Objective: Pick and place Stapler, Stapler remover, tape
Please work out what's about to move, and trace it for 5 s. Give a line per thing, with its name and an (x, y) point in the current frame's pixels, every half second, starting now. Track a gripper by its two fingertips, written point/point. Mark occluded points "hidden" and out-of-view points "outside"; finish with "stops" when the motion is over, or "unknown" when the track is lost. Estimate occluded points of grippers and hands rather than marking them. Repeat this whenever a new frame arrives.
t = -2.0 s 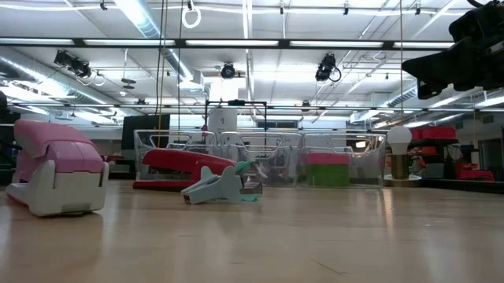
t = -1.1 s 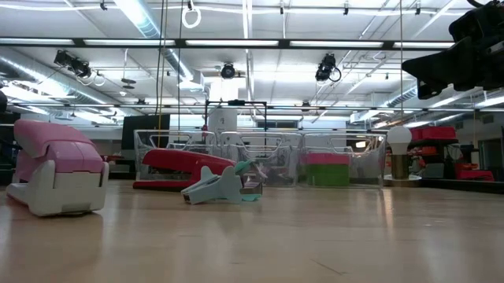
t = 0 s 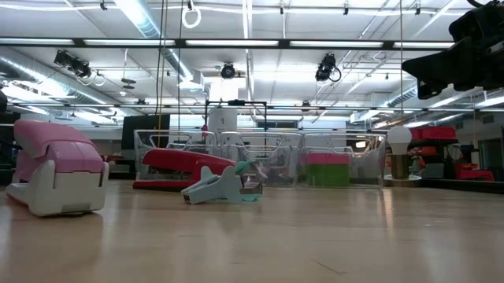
robot's left gripper: outside outside outside outside outside outside outside outside (111, 11)/outside (113, 15)/outside (86, 54)/(16, 27)

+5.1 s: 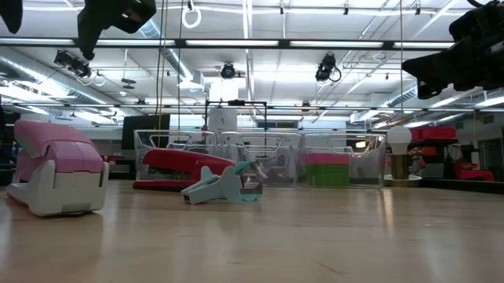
pink and white stapler: (58, 168) (58, 168) (58, 168) (58, 168) (58, 168) (58, 168) (57, 168) (54, 168) (118, 96) (170, 50) (177, 70)
robot's left gripper: (87, 57)/(16, 31) (84, 86)/(6, 66) (93, 110)/outside (85, 140)/outside (80, 150)/outside (67, 150)/(2, 145) (56, 149)/(13, 145) (51, 148)/(9, 144) (98, 93)/(67, 83) (170, 37)/(154, 24) (182, 70)/(177, 64)

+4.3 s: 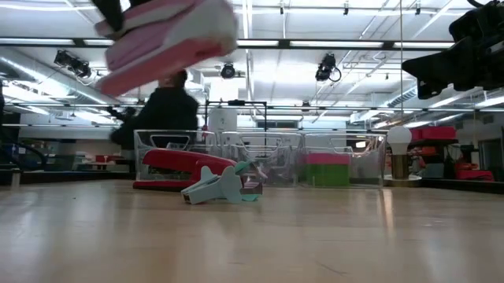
pink and white stapler: (167, 42) (174, 62) (182, 81) (189, 101) (186, 102) (183, 103) (176, 124) (172, 141) (165, 153) (163, 158) (162, 163)
robot's left gripper: (148, 44)/(126, 31) (182, 57)/(173, 48) (183, 83)/(183, 78) (175, 96)/(180, 94) (173, 99)/(181, 96) (173, 100)/(183, 97) (169, 122)/(179, 119) (162, 138)/(174, 135) (154, 146)/(167, 145) (154, 155)/(167, 154) (155, 160)/(169, 159)

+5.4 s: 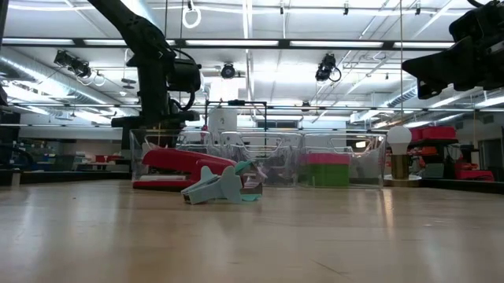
robot's left gripper: (153, 159)/(173, 157) (160, 139)/(179, 137) (177, 118)/(195, 115) (188, 113)/(203, 109) (201, 106)/(203, 100) (210, 96)/(196, 93) (211, 106)/(194, 99) (207, 142)/(189, 135) (207, 156)/(183, 150) (186, 175)/(159, 172) (188, 175)/(164, 172)

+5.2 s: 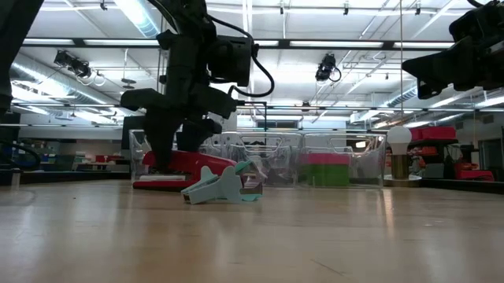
red stapler: (187, 171) (186, 171) (185, 167) (191, 140) (216, 98) (227, 87) (222, 96) (211, 104) (201, 108) (197, 116) (196, 129)
robot's left gripper: (186, 174)/(166, 172) (184, 174)/(169, 173) (183, 174)/(170, 173) (188, 143)/(176, 140) (208, 99)/(198, 93) (220, 88)/(215, 82) (215, 99)/(216, 95) (205, 106)/(211, 102) (193, 110)/(204, 108) (192, 117)/(203, 116) (191, 131)/(202, 131)

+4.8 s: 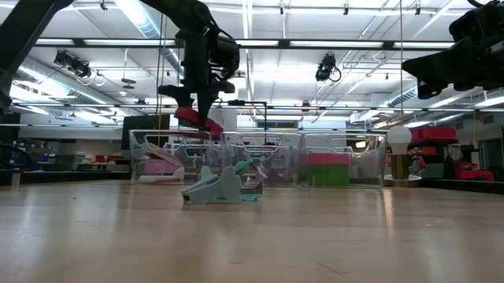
red stapler: (197, 125) (194, 135) (191, 145) (187, 156) (187, 169) stops
robot's left gripper: (191, 126)/(202, 126) (192, 138)/(204, 139) (190, 153)/(202, 154) (188, 157)/(200, 158) (186, 156)/(202, 158) (189, 137)/(204, 136) (197, 114)/(211, 110) (214, 106)/(226, 100) (213, 87)/(224, 75) (209, 63)/(215, 41) (221, 38)/(227, 6)

